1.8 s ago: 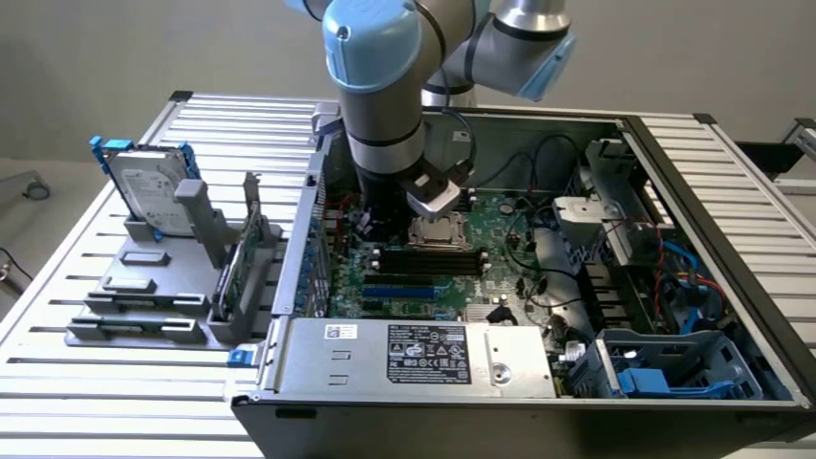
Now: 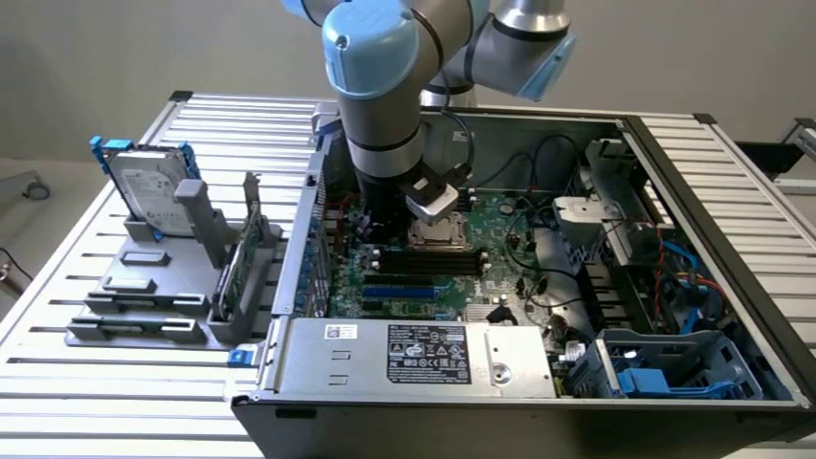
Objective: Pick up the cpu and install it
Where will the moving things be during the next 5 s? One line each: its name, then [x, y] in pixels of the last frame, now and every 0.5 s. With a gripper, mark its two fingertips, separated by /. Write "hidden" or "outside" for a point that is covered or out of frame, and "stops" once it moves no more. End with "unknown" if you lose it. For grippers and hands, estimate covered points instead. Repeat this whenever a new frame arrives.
gripper: [402, 243]/[402, 242] [401, 243]/[402, 242] [401, 242]/[401, 242] [400, 242]/[400, 241] [400, 235]/[400, 235] [400, 225]/[400, 225] [400, 213]/[400, 212] [399, 206]/[399, 206] [396, 211]/[396, 210] [393, 215]/[394, 215] [392, 217]/[392, 217]

